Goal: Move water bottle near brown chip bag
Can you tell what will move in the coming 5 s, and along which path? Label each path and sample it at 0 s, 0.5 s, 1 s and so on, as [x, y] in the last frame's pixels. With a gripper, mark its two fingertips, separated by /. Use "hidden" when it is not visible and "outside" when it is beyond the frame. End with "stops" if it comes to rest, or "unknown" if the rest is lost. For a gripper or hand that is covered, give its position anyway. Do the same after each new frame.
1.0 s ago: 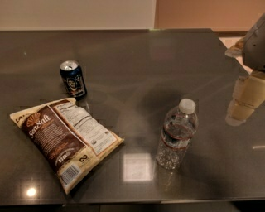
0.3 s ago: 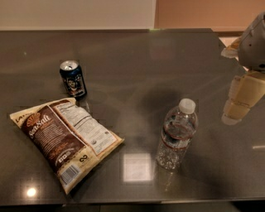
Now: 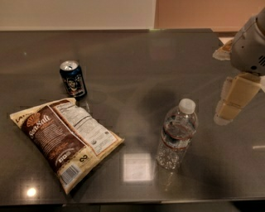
clear plastic water bottle: [177, 135] [177, 135] [176, 135] [176, 136] [176, 136] [176, 136] [176, 136] [176, 136] [176, 136] [173, 131] [170, 122]
robot gripper: [214, 56]/[219, 123] [202, 62]/[210, 126] [191, 68]/[202, 132] [186, 72]/[201, 135] [180, 77]/[201, 143] [173, 83]/[201, 154] [166, 90]/[201, 164] [162, 99]/[193, 166] [160, 116]/[175, 155] [159, 114]/[170, 146] [157, 108]/[165, 133]

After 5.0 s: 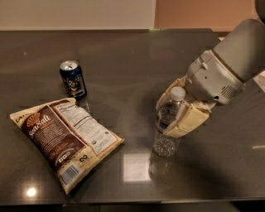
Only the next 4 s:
clear plastic water bottle: [170, 122] [163, 116] [156, 110] [150, 106] [142, 107] [135, 107] [131, 108] stops
robot gripper: [157, 108]/[165, 133] [151, 101]/[158, 126] [146, 95]/[152, 119] [139, 91]/[144, 114] [132, 92]/[136, 115] [125, 92]/[129, 115] [121, 93]/[124, 116] [121, 88]/[128, 120] [120, 75]/[140, 132]

